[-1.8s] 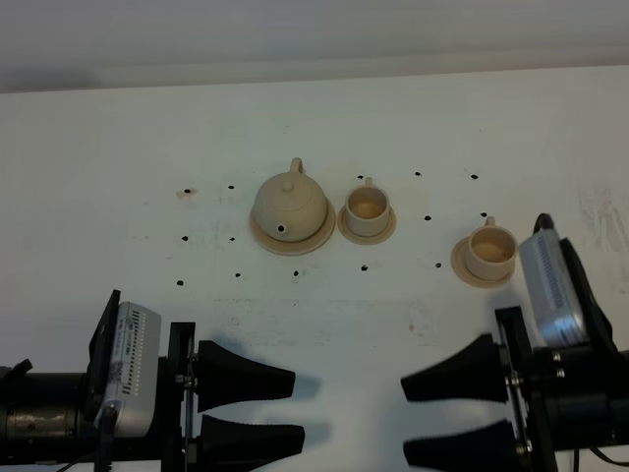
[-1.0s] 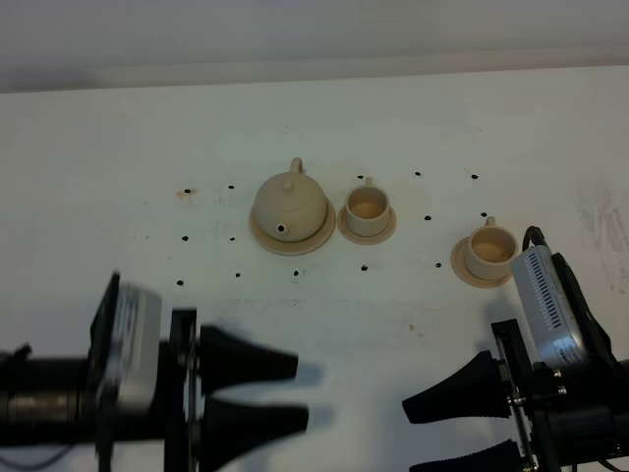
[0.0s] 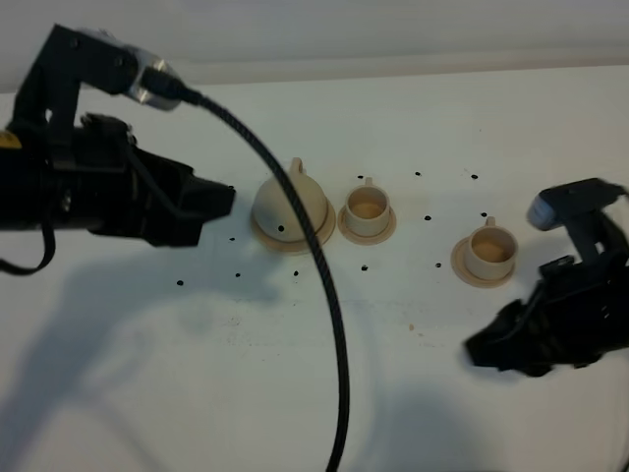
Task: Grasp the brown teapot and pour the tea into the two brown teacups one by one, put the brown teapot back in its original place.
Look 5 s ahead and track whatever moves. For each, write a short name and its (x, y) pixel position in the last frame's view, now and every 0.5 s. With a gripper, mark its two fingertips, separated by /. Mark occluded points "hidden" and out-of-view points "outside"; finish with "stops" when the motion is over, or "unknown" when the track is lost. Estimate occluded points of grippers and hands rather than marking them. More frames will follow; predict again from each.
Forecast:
left gripper: (224, 195)/(233, 201) (246, 162)/(236, 177) (264, 168)/(254, 180) (292, 130)/(285, 139) (306, 120)/(299, 131) (312, 117)/(305, 129) (329, 123)/(315, 131) (348, 129)/(326, 133) (367, 135)/(333, 142) (385, 137)/(343, 148) (369, 144)/(329, 157)
right gripper: (469, 345)/(472, 356) (605, 367)/(608, 394) outside outside outside outside outside outside outside outside outside

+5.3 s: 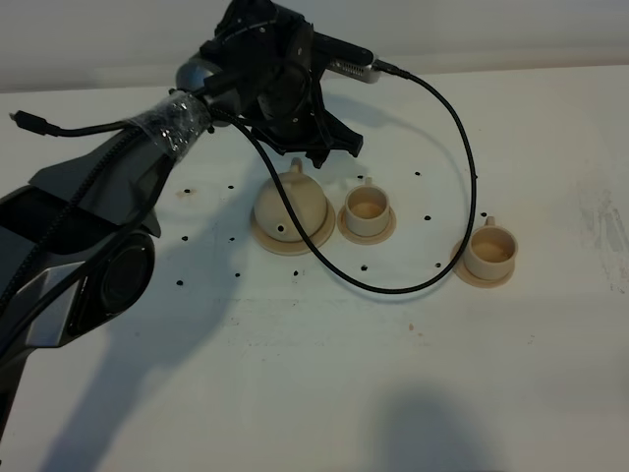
brown teapot: (290, 204) (290, 204) (283, 201) (278, 199) (276, 198) (273, 197) (267, 198) stops
large brown saucer: (292, 221) (292, 221) (286, 216) (282, 213) (280, 212) stops
left gripper: (357, 149)/(318, 163) (342, 151)/(304, 164) (314, 152)/(274, 165) (295, 152)/(255, 165) (286, 151)/(247, 167) (274, 150)/(235, 170) (267, 159)/(228, 184) (263, 148)/(233, 171) (256, 152)/(235, 172) (230, 196)/(210, 212) (204, 205)/(190, 213)

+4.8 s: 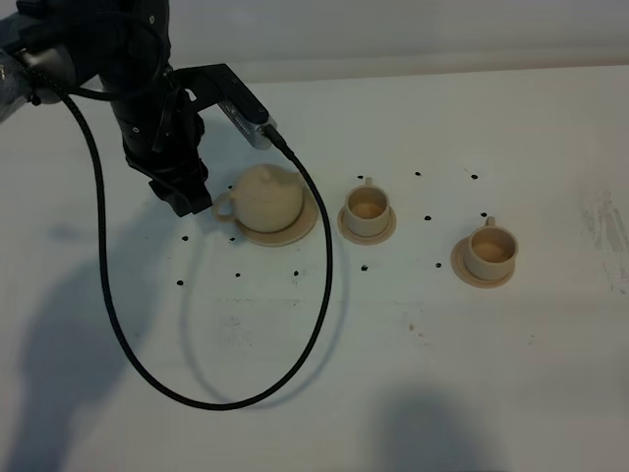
left gripper: (203, 206)/(184, 212) (206, 204)/(204, 215) (211, 205)/(222, 217) (220, 203)/(233, 212) (227, 192)/(241, 198) (228, 189)/(242, 194) (217, 197)/(230, 203) (213, 204)/(225, 212) (214, 206)/(225, 215) (216, 205)/(224, 214) (219, 203)/(223, 209)

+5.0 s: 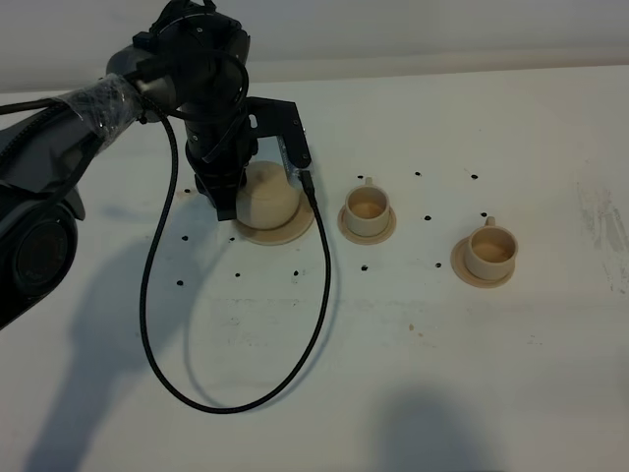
brown teapot: (262, 196) (269, 191) (273, 181) (277, 170) (338, 155) (425, 157) (461, 176) (452, 172) (455, 174) (448, 176) (457, 182)
left gripper: (218, 204)/(222, 209) (223, 199)/(227, 205) (227, 189)/(231, 195) (230, 178)/(234, 184) (290, 164)/(293, 170) (376, 166)/(379, 172) (411, 180)/(414, 186) (405, 173)/(407, 179) (408, 171)/(410, 177) (403, 167)/(405, 173) (415, 166)/(417, 172)

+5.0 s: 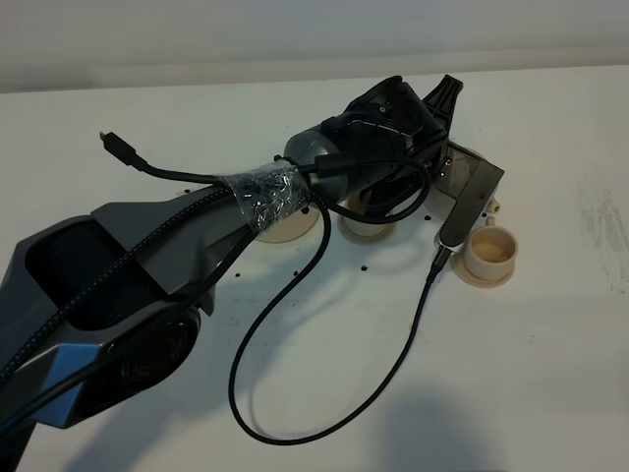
brown teapot: (457, 182) (456, 187) (461, 185) (466, 184) (469, 182) (473, 178) (481, 174) stops
left gripper: (415, 166)/(417, 172) (418, 164)/(420, 170) (426, 157)/(428, 163) (433, 152)/(435, 158) (439, 147)/(441, 153) (445, 142)/(447, 148) (454, 137)/(456, 143) (454, 134)/(456, 140) (453, 138)/(455, 144) (455, 137)/(457, 143) (459, 135)/(461, 141)

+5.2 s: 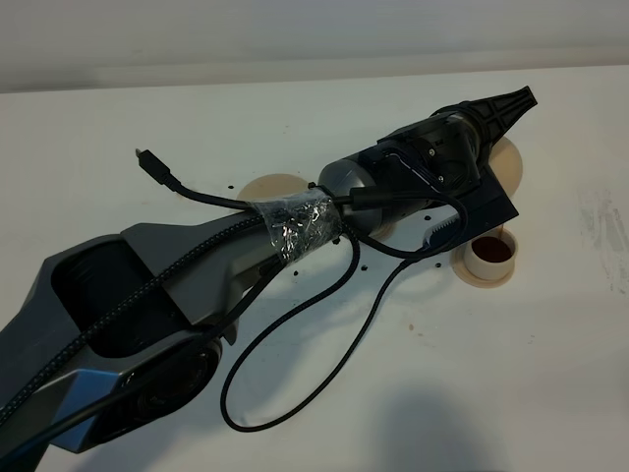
brown teapot: (485, 172) (481, 174) (476, 184) (455, 195) (439, 228) (436, 248) (420, 233) (399, 211) (335, 173) (296, 162) (313, 145)
left gripper: (461, 134)/(463, 140) (456, 137)/(457, 143) (443, 153)/(445, 159) (412, 180)/(413, 186) (389, 233)/(392, 239) (387, 261)/(391, 267) (371, 247)/(376, 253) (352, 224)/(357, 230) (290, 184)/(293, 190) (252, 168)/(255, 174) (267, 147)/(270, 152)

